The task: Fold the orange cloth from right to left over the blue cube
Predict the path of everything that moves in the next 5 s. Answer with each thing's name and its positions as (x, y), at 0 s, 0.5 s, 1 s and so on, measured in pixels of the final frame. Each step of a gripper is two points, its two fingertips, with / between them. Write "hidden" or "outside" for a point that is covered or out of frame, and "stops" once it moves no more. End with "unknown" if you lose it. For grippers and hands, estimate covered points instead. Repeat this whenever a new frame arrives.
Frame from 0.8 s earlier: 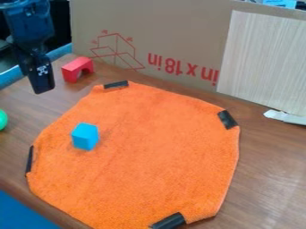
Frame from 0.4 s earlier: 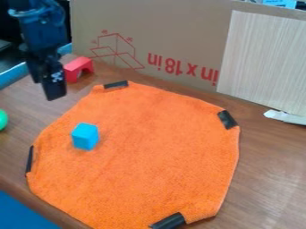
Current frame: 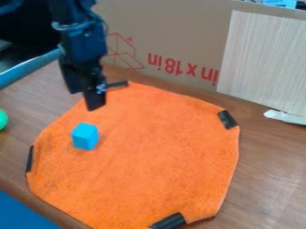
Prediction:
orange cloth: (135, 157) (135, 157) (135, 157) (135, 157) (135, 157) (135, 157) (135, 157) (134, 157) (130, 158) (122, 161) (112, 164)
robot gripper: (77, 91)/(97, 108) (122, 105)/(148, 119) (158, 115)/(189, 126) (182, 118)/(215, 128) (204, 119)/(239, 128) (209, 120)/(244, 129) (214, 121)/(240, 128) (216, 127)/(230, 131) (207, 127)/(214, 130) (181, 120)/(188, 123) (145, 109)/(152, 111)

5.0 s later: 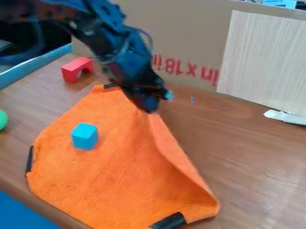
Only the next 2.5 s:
orange cloth: (112, 164) (106, 160) (95, 150) (87, 150) (86, 155) (87, 157)
robot gripper: (145, 109)/(152, 111) (103, 101)/(109, 103) (64, 99)/(69, 101) (47, 110)/(52, 113) (27, 109)/(42, 117) (12, 105)/(37, 112)

